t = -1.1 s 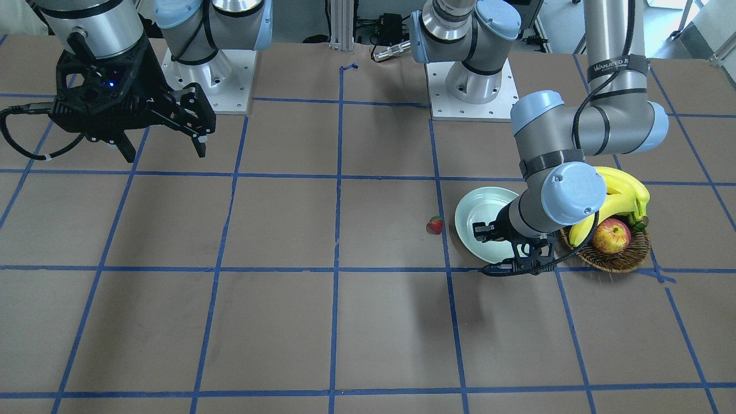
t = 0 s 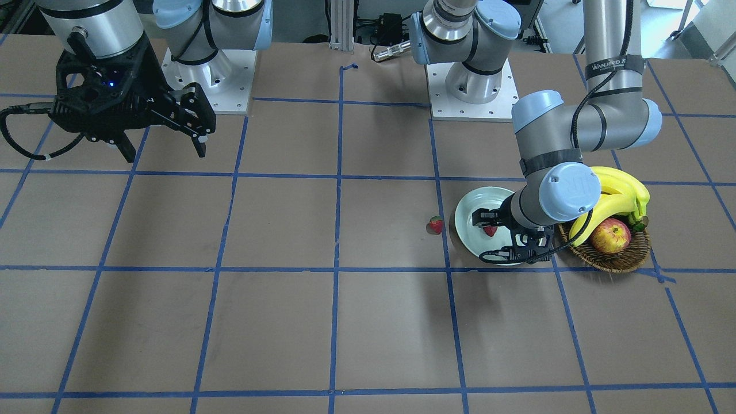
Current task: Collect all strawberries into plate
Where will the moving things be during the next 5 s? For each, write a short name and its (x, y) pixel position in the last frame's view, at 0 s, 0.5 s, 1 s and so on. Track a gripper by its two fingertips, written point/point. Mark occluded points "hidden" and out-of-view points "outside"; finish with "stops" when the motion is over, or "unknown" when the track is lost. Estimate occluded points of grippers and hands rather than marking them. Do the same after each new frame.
robot's left gripper: (511, 225)/(479, 225) (504, 224)/(462, 220) (480, 225)/(439, 214) (469, 231)/(435, 205) (459, 228)/(436, 195) (453, 235)/(434, 202) (445, 240)/(427, 208) (441, 238)/(425, 207) (441, 233)/(428, 206) (438, 228)/(431, 214) (443, 240)/(436, 225)

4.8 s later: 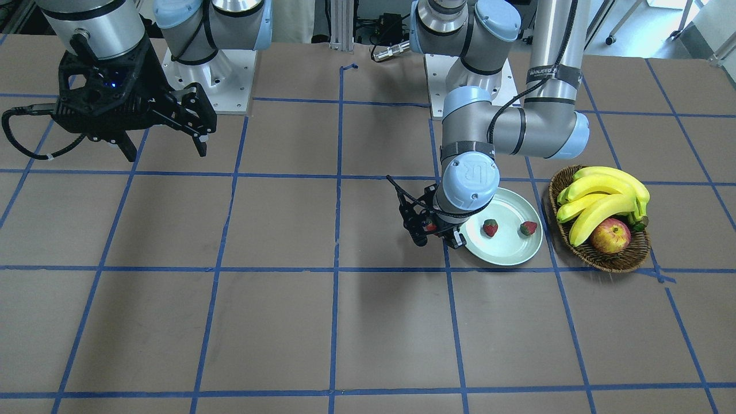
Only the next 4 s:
red strawberry: (434, 227) hidden hidden hidden (499, 254) stops
robot's left gripper: (439, 235)/(432, 220) (462, 248)/(454, 232) (509, 241)/(498, 227) (513, 239)/(495, 221) (530, 232)/(491, 213) (555, 200)/(507, 196) (574, 160)/(523, 162) (559, 154)/(506, 155) (533, 163)/(480, 162)

